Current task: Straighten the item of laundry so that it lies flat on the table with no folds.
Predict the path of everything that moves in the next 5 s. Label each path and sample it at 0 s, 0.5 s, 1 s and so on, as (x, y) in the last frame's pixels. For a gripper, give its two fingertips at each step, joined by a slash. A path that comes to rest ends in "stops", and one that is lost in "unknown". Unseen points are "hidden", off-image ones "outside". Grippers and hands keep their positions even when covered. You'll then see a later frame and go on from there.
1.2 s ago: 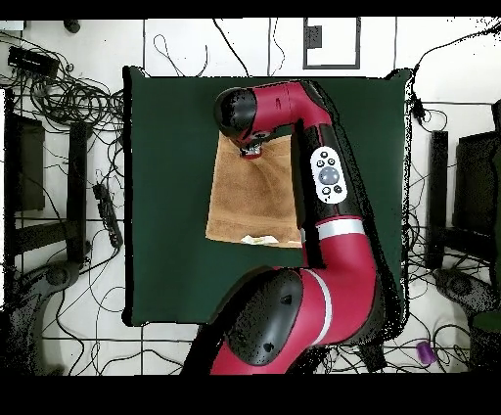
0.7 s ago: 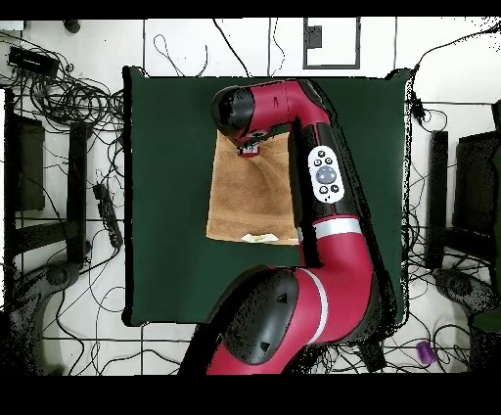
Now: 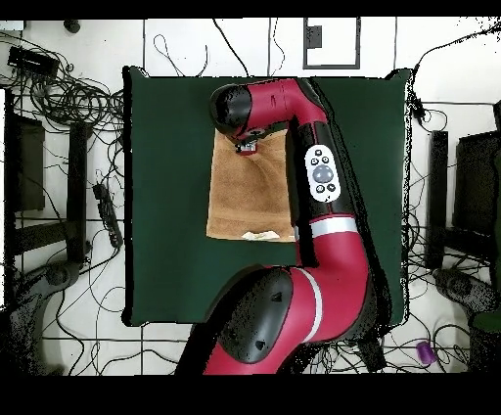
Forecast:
gripper: (252, 145)/(252, 145) (249, 140)/(249, 140) (248, 144)/(246, 129) (247, 144)/(245, 130) (245, 146)/(243, 131) (259, 138)/(256, 121) (276, 136)/(273, 115) (290, 133)/(288, 112) (289, 141)/(287, 121) (280, 158)/(278, 140) (270, 169)/(268, 152)

